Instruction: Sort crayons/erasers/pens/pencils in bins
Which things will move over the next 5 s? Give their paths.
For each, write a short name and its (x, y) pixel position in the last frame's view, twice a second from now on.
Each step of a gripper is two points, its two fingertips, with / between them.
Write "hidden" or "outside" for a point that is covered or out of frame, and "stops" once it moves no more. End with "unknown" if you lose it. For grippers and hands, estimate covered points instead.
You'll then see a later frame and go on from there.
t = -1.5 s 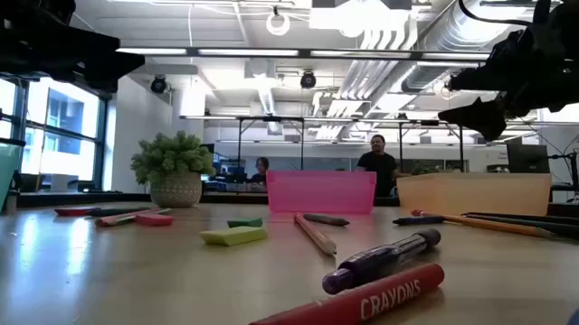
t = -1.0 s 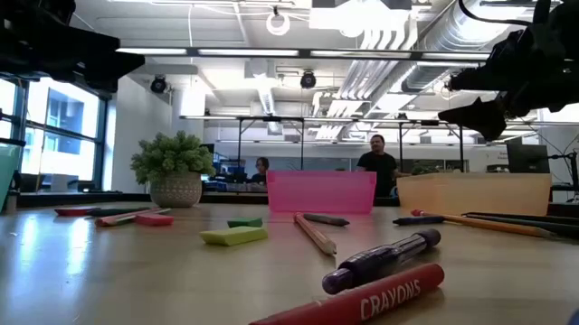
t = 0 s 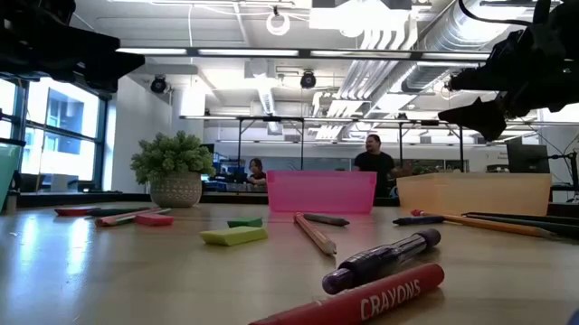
robot's left gripper: (144, 61)/(121, 48) (144, 61)/(121, 48) (144, 60)/(121, 48) (144, 61)/(121, 48) (144, 60)/(121, 48) (145, 62)/(123, 50) (148, 70)/(130, 48) (149, 73)/(136, 51) (149, 71)/(136, 43) stops
robot's right gripper: (450, 88)/(439, 117) (450, 88)/(439, 118) (450, 88)/(439, 118) (450, 88)/(439, 117) (443, 87)/(438, 121) (439, 51)/(436, 91) (441, 43)/(440, 80) outside/(447, 41) (463, 31)/(471, 67) (467, 95)/(489, 124) (473, 138)/(500, 157)

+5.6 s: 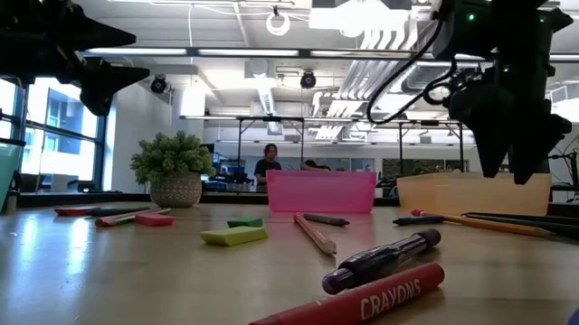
dark pen: (525, 218) (525, 218) (525, 218) (525, 218) (525, 218) (514, 205) (475, 157) (469, 155) (463, 153) hidden hidden
robot's left gripper: (149, 72)/(136, 43) (149, 72)/(136, 43) (149, 73)/(137, 43) (149, 73)/(137, 43) (149, 72)/(137, 43) (150, 73)/(138, 45) (150, 74)/(139, 45) (151, 78)/(145, 44) (151, 82)/(148, 47) (151, 66)/(144, 28) (145, 28)/outside
robot's right gripper: (488, 180)/(519, 186) (497, 206)/(522, 206) (504, 221)/(519, 220) (506, 225)/(516, 224) (511, 225)/(513, 225) (507, 213)/(508, 213) (446, 139)/(446, 140) (434, 110)/(435, 111) (454, 153)/(455, 153) (455, 186)/(456, 185) (460, 198)/(461, 198)

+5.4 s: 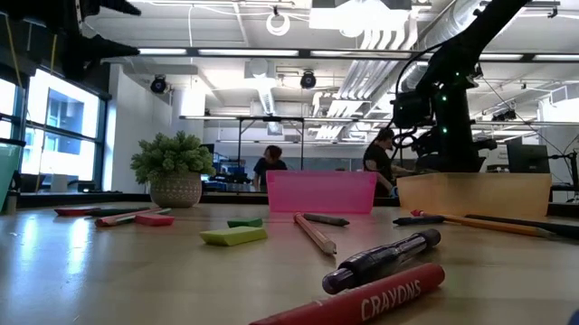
red eraser: (77, 211) (77, 211) (77, 211) (77, 211) (77, 211) (77, 211) (77, 211) (77, 211) (78, 211) (78, 211) (58, 174)
robot's left gripper: (141, 51)/(142, 16) (117, 85)/(130, 62) (87, 111)/(107, 96) (78, 134)/(102, 127) (73, 163)/(100, 166) (86, 182)/(112, 187) (77, 197)/(100, 207) (77, 211)/(91, 219) (83, 214)/(92, 220) (86, 216)/(91, 219) (99, 200)/(103, 202)
robot's right gripper: (459, 197)/(466, 194) (435, 168)/(442, 165) (425, 116)/(433, 116) (429, 100)/(437, 101) (429, 100)/(437, 101) (430, 101)/(439, 101) (430, 101)/(439, 101) (431, 101)/(439, 102) (436, 103)/(444, 104) stops

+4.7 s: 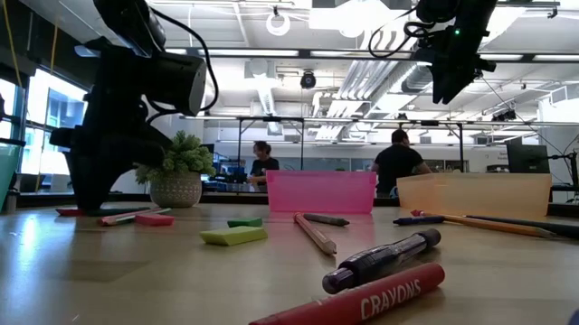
red eraser: (79, 211) (44, 149) (10, 87) hidden hidden hidden hidden hidden hidden hidden hidden
robot's left gripper: (88, 213)/(93, 216) (101, 182)/(106, 182) (10, 94)/(16, 87) outside outside outside outside outside (65, 31)/outside (102, 37)/(111, 9) (107, 43)/(117, 17)
robot's right gripper: (436, 103)/(444, 104) (436, 103)/(444, 104) (436, 103)/(444, 104) (433, 102)/(442, 103) (418, 96)/(426, 99) (410, 81)/(418, 87) (407, 96)/(417, 102) (411, 128)/(421, 132) (424, 145)/(432, 147) (408, 165)/(420, 171) (409, 187)/(421, 190)

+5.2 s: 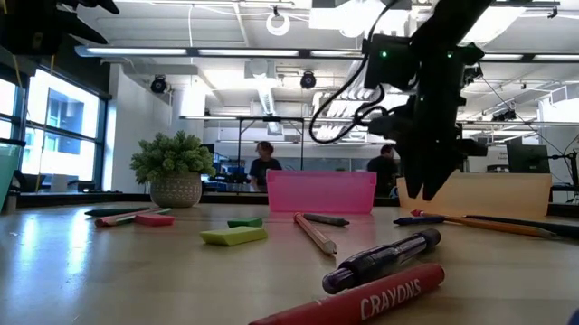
orange pencil: (484, 224) (484, 224) (502, 223) (472, 190) (433, 175) (390, 171) (346, 168) hidden hidden hidden hidden
robot's left gripper: (107, 43)/(117, 17) (108, 43)/(118, 17) (108, 43)/(118, 17) (109, 43)/(118, 17) (117, 44)/(124, 19) (121, 43)/(128, 19) (124, 43)/(131, 19) (120, 77)/(129, 60) (123, 124)/(135, 116) (115, 154)/(129, 150) (98, 190)/(113, 193)
robot's right gripper: (412, 200)/(424, 201) (412, 221)/(424, 221) (424, 223)/(425, 223) (412, 188)/(413, 188) (347, 105)/(347, 106) (340, 81)/(341, 81) (325, 127)/(325, 128) (323, 144)/(325, 146) (320, 128)/(327, 135) (335, 96)/(341, 103) (340, 98)/(347, 105)

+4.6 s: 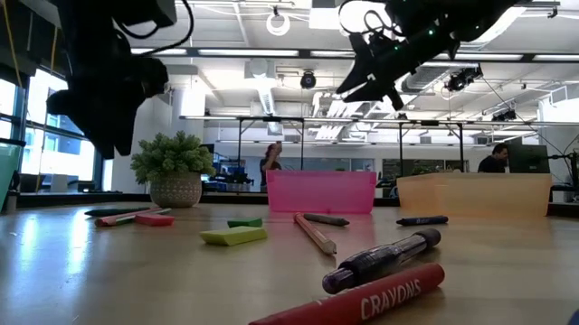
dark pen: (118, 212) (118, 212) (118, 212) (118, 212) (116, 210) (140, 174) (217, 87) (275, 19) (298, 10) (319, 13) (325, 22)
robot's left gripper: (113, 161)/(127, 158) (99, 196)/(114, 199) (104, 213)/(118, 217) (106, 220)/(113, 223) (109, 221)/(110, 222) (127, 186)/(128, 186) (232, 91)/(232, 89) (273, 22)/(273, 20) (309, 10)/(310, 9) (323, 21)/(323, 19) (321, 28)/(323, 21)
robot's right gripper: (337, 92)/(343, 100) (341, 100)/(348, 107) (341, 101)/(348, 108) (338, 98)/(344, 105) (335, 95)/(340, 102) (329, 69)/(333, 80) (326, 28)/(326, 44) outside/(316, 12) outside outside (315, 3)/(314, 4)

